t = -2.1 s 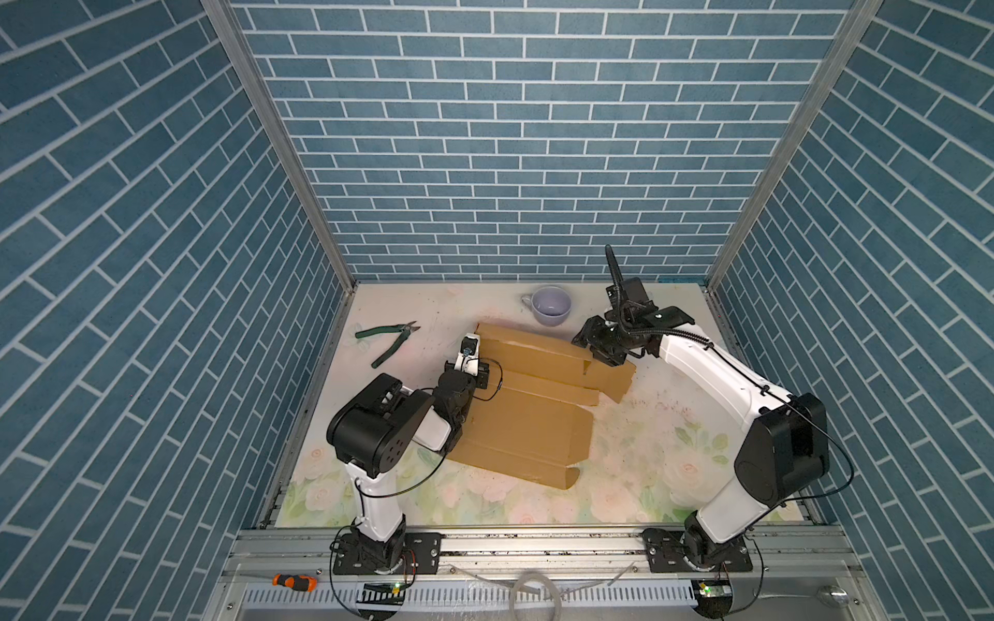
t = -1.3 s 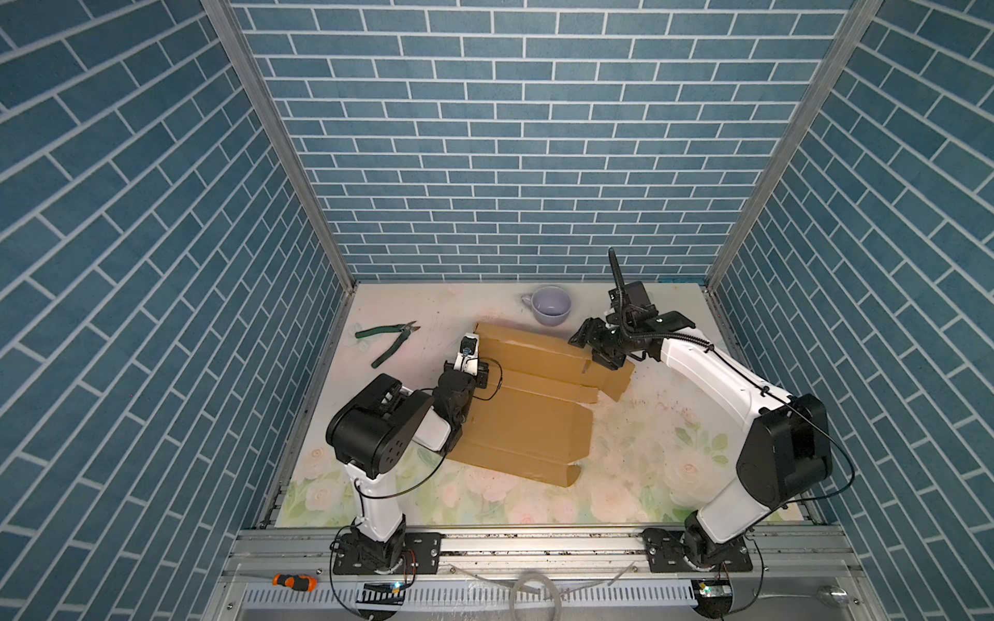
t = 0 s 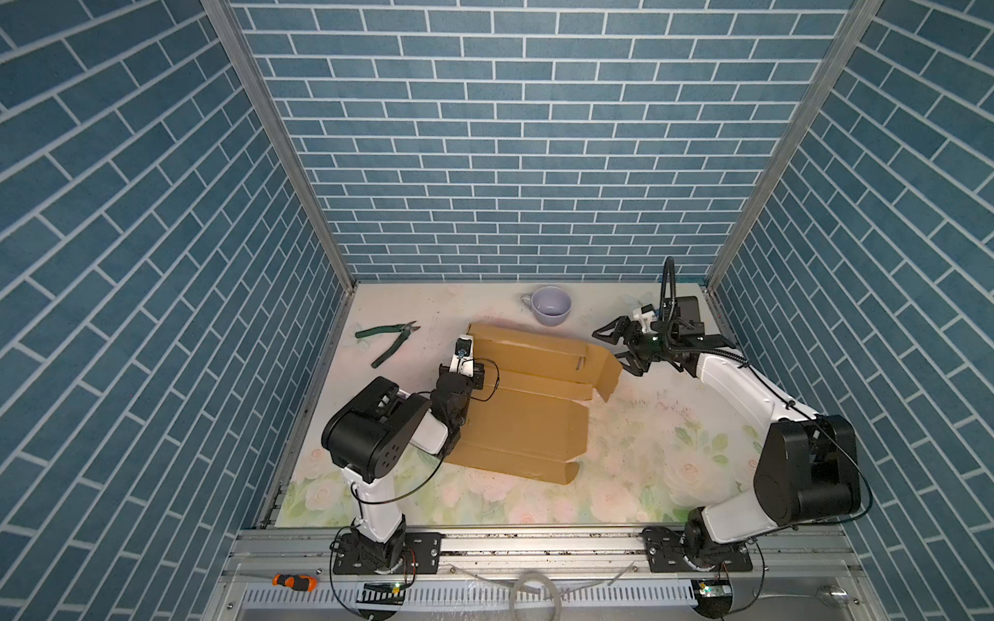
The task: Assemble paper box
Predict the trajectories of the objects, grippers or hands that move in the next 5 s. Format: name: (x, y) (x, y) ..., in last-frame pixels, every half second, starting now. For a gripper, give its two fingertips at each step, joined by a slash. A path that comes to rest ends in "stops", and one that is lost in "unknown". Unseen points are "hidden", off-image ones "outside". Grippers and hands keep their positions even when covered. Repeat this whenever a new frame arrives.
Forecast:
robot's right gripper: (594, 334)/(610, 357) (573, 332)/(586, 355) (570, 329)/(581, 349) (580, 337)/(593, 351) (630, 325)/(646, 338) (607, 354)/(630, 359) (590, 365)/(612, 360) (573, 369)/(594, 361) (569, 354)/(588, 347) (573, 348)/(583, 345) (587, 341)/(589, 341)

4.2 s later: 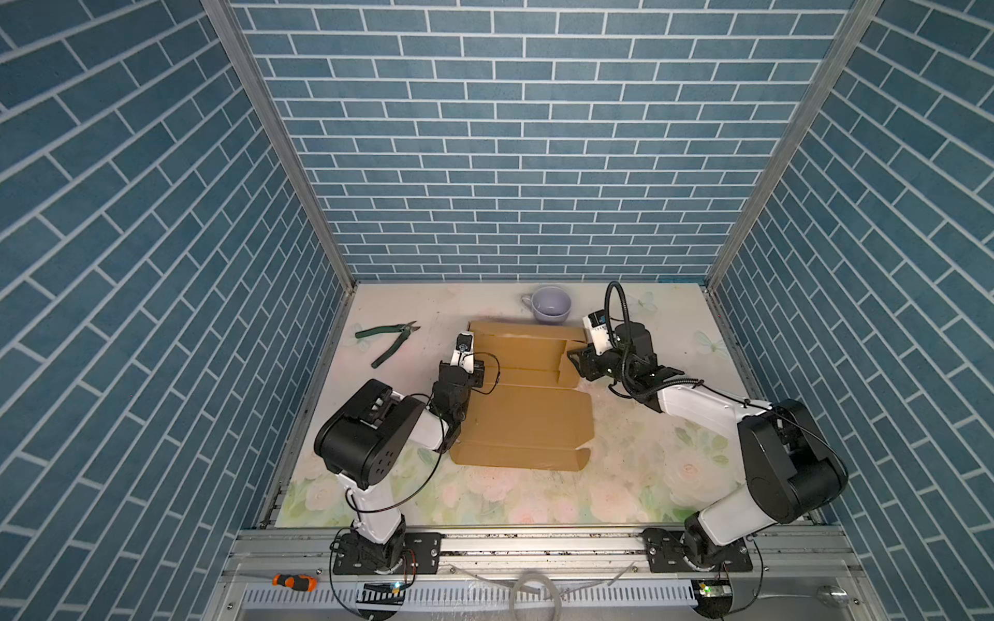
brown cardboard box: (525, 396) (531, 400) (537, 404) stops
robot's left gripper: (468, 345)/(469, 346) (471, 345)/(473, 345) (475, 343)/(476, 343) (483, 359)/(485, 359) (493, 378)/(494, 378) (493, 391)/(494, 391) stops
robot's right gripper: (569, 353)/(585, 347) (581, 344)/(585, 343) (588, 341)/(590, 341) (593, 353)/(595, 353) (601, 381)/(603, 381) (590, 395)/(604, 395) (598, 405)/(604, 405) (593, 410)/(608, 407) (584, 418)/(606, 417) (596, 420)/(605, 418) (601, 413)/(609, 411)

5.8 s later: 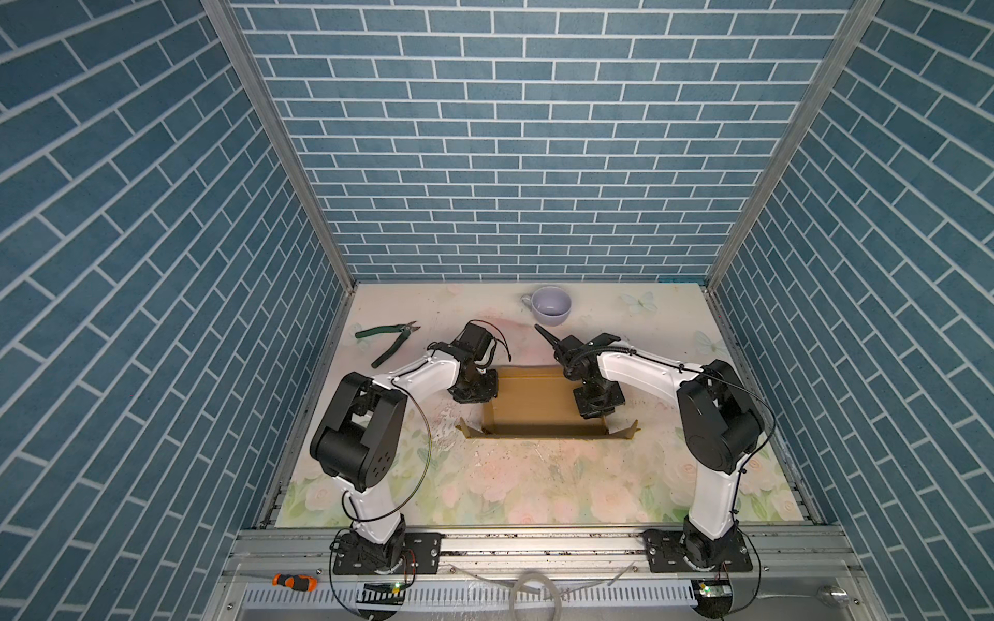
robot's left gripper: (489, 397)/(491, 396) (489, 397)/(490, 397) (487, 400)/(488, 400) (486, 398)/(487, 398) (482, 394)/(494, 393) (474, 378)/(494, 376) (478, 353)/(499, 353) (467, 365)/(489, 361) (481, 391)/(501, 388) (483, 399)/(492, 398) (486, 395)/(487, 395)
robot's right gripper: (600, 415)/(603, 415) (599, 418)/(601, 418) (597, 420)/(600, 420) (592, 424)/(605, 420) (583, 414)/(610, 409) (583, 396)/(613, 394) (595, 375)/(626, 375) (612, 373)/(641, 381) stops

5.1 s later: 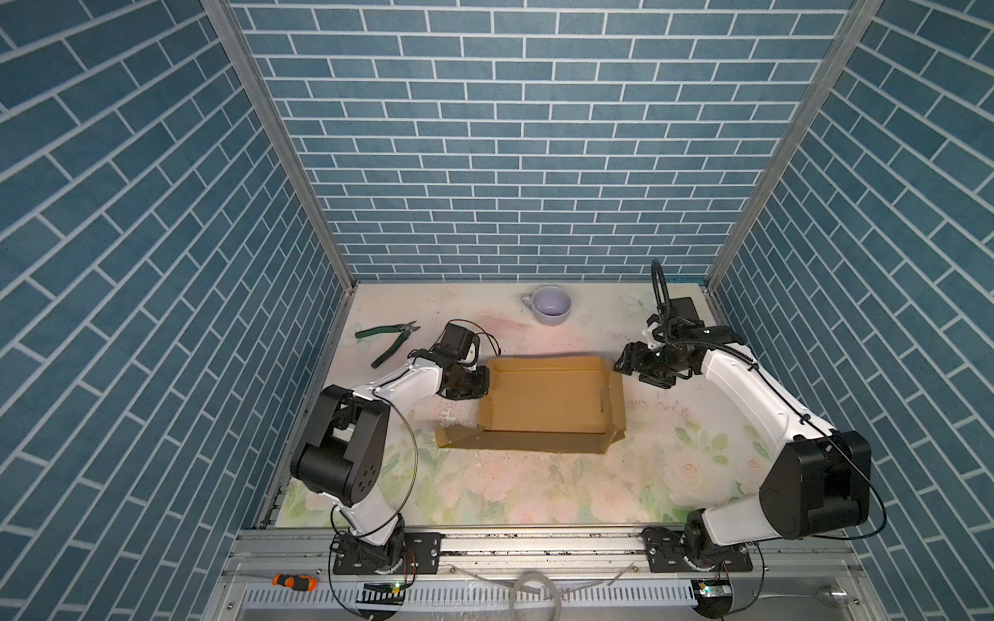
robot's left gripper: (486, 390)/(487, 390) (481, 366)/(482, 366) (480, 365)/(481, 365) (480, 368)/(482, 368) (479, 370)/(481, 370) (479, 372)/(480, 372) (478, 369)/(479, 369) (474, 372)/(476, 372) (470, 380)/(472, 380) stops
robot's right gripper: (616, 368)/(639, 377) (622, 357)/(644, 367) (619, 363)/(634, 374) (609, 369)/(619, 377) (597, 384)/(607, 389) (594, 387)/(609, 388) (580, 388)/(600, 390) (574, 381)/(598, 388) (614, 359)/(626, 370) (613, 386)/(623, 396) (590, 390)/(599, 399)

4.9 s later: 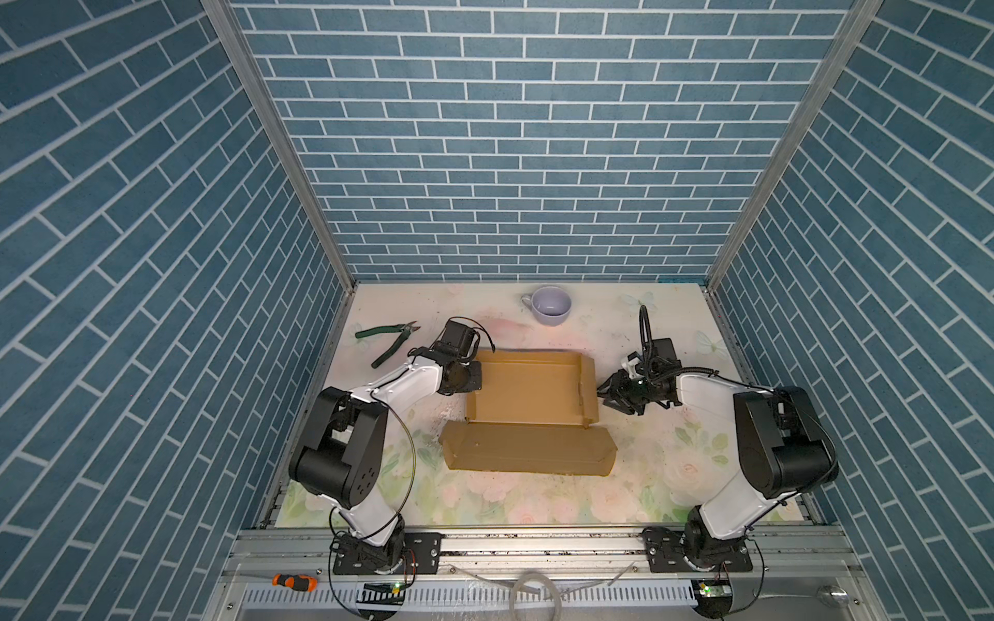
brown cardboard box: (531, 413) (525, 411) (527, 413) (528, 407) (533, 411) (539, 416) (545, 418) (551, 421) stops
robot's right gripper: (594, 393)/(604, 402) (580, 383)/(591, 393) (574, 372)/(583, 385) (576, 384)/(590, 393) (572, 390)/(590, 394) (586, 394)/(591, 394) (597, 381)/(598, 381) stops

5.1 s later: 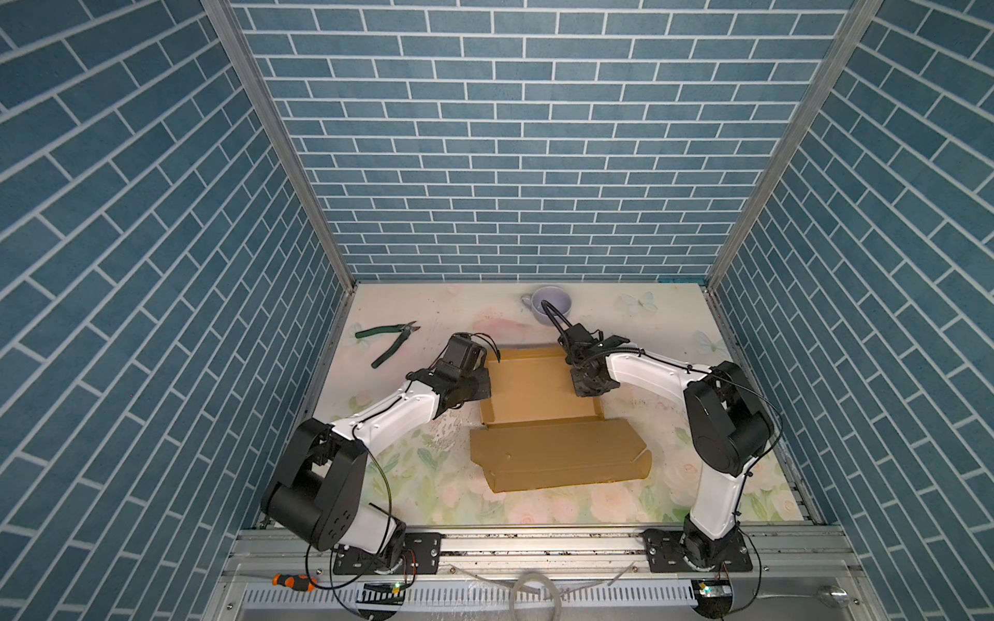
brown cardboard box: (553, 421) (548, 427) (544, 416) (542, 410) (542, 410) (542, 410) (547, 404) (549, 393) (545, 382) (544, 375) (545, 372)
robot's left gripper: (481, 384)/(483, 383) (473, 398)/(483, 396) (462, 396)/(483, 392) (456, 372)/(481, 371) (497, 341)/(517, 352) (510, 360)/(523, 376) (498, 363)/(505, 369) (473, 381)/(477, 382) (468, 403)/(472, 403) (470, 412)/(475, 410) (480, 421)/(486, 418)
robot's right gripper: (591, 385)/(596, 384) (580, 387)/(592, 383) (569, 387)/(591, 380) (565, 366)/(588, 362) (592, 349)/(616, 349) (610, 362)/(633, 364) (609, 359)/(632, 361) (614, 358)/(637, 360) (613, 348)/(643, 352) (594, 353)/(615, 357) (583, 342)/(596, 342)

